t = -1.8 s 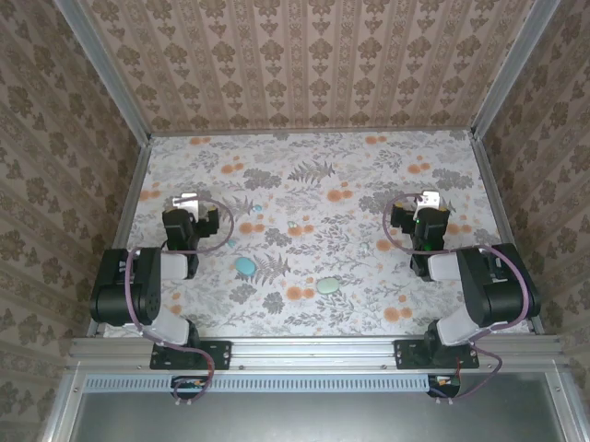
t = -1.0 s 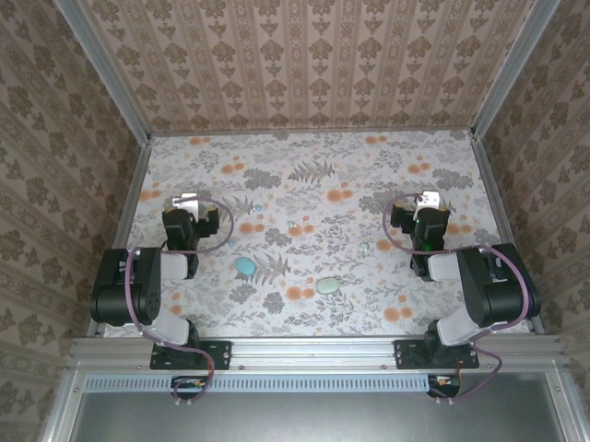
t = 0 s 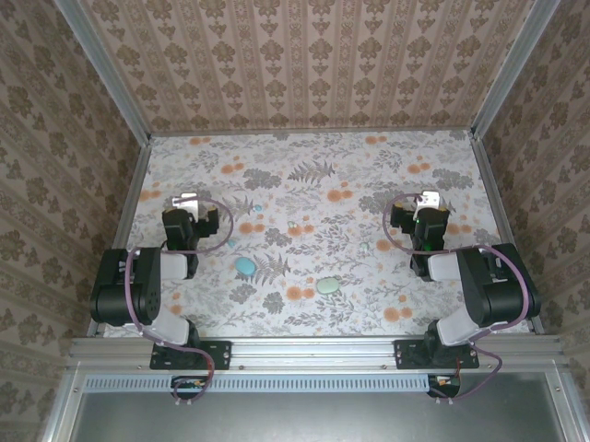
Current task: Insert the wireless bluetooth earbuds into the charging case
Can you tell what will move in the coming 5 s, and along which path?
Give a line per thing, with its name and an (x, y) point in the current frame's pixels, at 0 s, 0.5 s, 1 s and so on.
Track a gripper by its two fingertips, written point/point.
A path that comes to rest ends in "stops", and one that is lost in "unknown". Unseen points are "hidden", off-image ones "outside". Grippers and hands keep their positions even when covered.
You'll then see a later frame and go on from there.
robot's left gripper: (177, 210)/(209, 209) (163, 202)/(197, 198) (168, 202)/(202, 195) (232, 210)/(264, 217) (236, 214)/(268, 222) (232, 216)/(265, 223) (243, 217)/(273, 232) (285, 228)/(300, 261) (324, 233)/(331, 266) (334, 232)/(339, 261) (338, 237)/(342, 259)
robot's right gripper: (401, 205)/(434, 208) (404, 177)/(438, 182) (347, 242)/(380, 236) (316, 283)/(347, 270) (314, 288)/(345, 275) (316, 293)/(341, 283) (322, 285)/(340, 280) (330, 256)/(349, 253) (327, 257)/(345, 255) (329, 252)/(347, 250) (327, 249)/(347, 248)

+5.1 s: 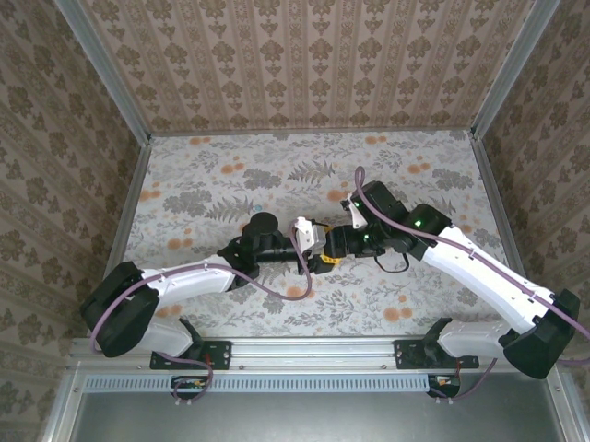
mint green charging case: hidden (337, 267) (339, 268) (339, 268) (337, 269) (326, 272) (324, 270) (325, 271) hidden hidden (307, 207)
robot's left gripper: (338, 238)/(342, 258) (324, 227)/(329, 242) (306, 230)/(314, 247) (299, 233)/(308, 250) (295, 232)/(305, 249) (293, 231)/(303, 248) (278, 233)/(290, 248) (266, 230)/(281, 244) (279, 225)/(294, 244) (300, 203)/(315, 222) (303, 200)/(316, 213)
robot's right gripper: (327, 249)/(349, 247) (337, 241)/(363, 244) (337, 260)/(362, 258) (327, 269)/(352, 258) (329, 275)/(352, 265) (312, 272)/(336, 272) (312, 263)/(337, 257) (319, 273)/(333, 268) (310, 231)/(322, 233) (302, 200)/(311, 204) (303, 199)/(312, 204)

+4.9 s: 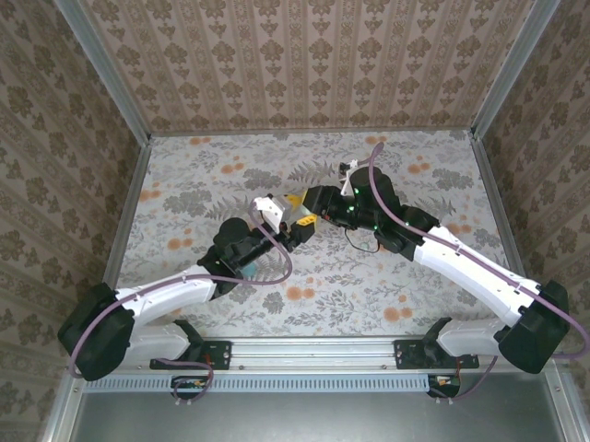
mint green charging case: (307, 207) (309, 207) (311, 206) (312, 210) (314, 215) (318, 218) (321, 219) (318, 209) (312, 195) (309, 195) (307, 197)
robot's left gripper: (302, 200)/(316, 214) (309, 203)/(315, 210) (307, 209)/(312, 216) (309, 218)/(313, 226) (310, 217)/(313, 226) (312, 214)/(315, 222) (315, 216)/(317, 225) (287, 192)/(304, 219) (297, 196)/(307, 215) (299, 192)/(308, 209) (303, 192)/(310, 208)
robot's right gripper: (303, 199)/(312, 204) (304, 196)/(313, 202) (314, 191)/(333, 201) (310, 202)/(328, 214) (311, 206)/(327, 219) (313, 203)/(326, 216) (316, 207)/(322, 214) (315, 200)/(319, 206) (311, 179)/(313, 184) (307, 182)/(309, 187) (305, 184)/(307, 189)

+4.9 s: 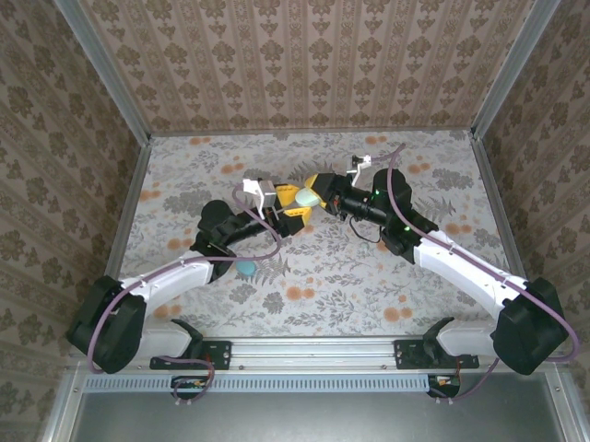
mint green charging case: (307, 197) (307, 196) (302, 195) (294, 205) (289, 219) (288, 224) (288, 222) (288, 219) (283, 218) (271, 219) (262, 223)
robot's left gripper: (302, 192)/(310, 209) (305, 196)/(310, 208) (303, 194)/(307, 203) (287, 205)/(291, 214) (284, 221)/(286, 230) (286, 226)/(287, 236) (286, 226)/(287, 235) (285, 226)/(287, 235) (279, 221)/(281, 230) (269, 226)/(272, 234) (257, 230)/(261, 239)
robot's right gripper: (306, 183)/(308, 188) (305, 184)/(307, 189) (303, 183)/(308, 194) (317, 191)/(328, 193) (293, 227)/(305, 213) (289, 234)/(300, 218) (289, 218)/(303, 202) (296, 206)/(314, 194) (309, 195)/(328, 188) (298, 205)/(314, 202) (280, 221)/(288, 217)

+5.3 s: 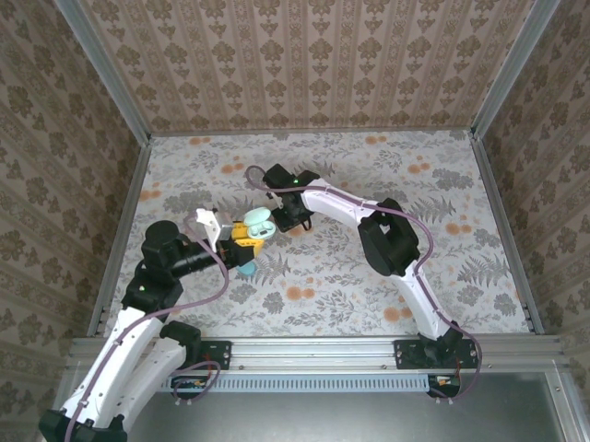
mint green charging case: (260, 224) (261, 223) (260, 222) (263, 219) (276, 215) (291, 215) stops
robot's left gripper: (257, 231)/(261, 239) (257, 230)/(262, 238) (257, 229)/(261, 237) (259, 225)/(264, 233) (272, 221)/(276, 230) (287, 221)/(291, 230) stops
robot's right gripper: (285, 226)/(293, 221) (286, 227)/(294, 222) (292, 226)/(296, 224) (308, 219)/(312, 217) (321, 209)/(325, 209) (332, 205)/(337, 206) (313, 215)/(317, 215) (288, 220)/(292, 219) (283, 220)/(287, 220) stops

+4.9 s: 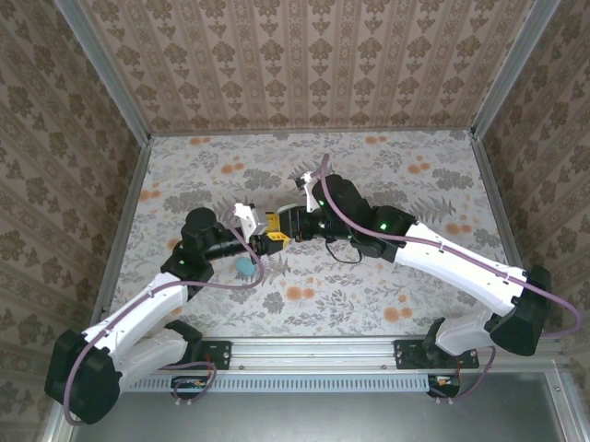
robot's right gripper: (280, 220)/(286, 219) (279, 219)/(289, 217) (286, 215)/(297, 214) (324, 203)/(335, 202) (363, 224)/(375, 227) (386, 250)/(396, 254) (364, 233)/(372, 235) (359, 236)/(366, 237) (360, 239)/(367, 240) (360, 248)/(367, 250) (363, 249)/(369, 251)

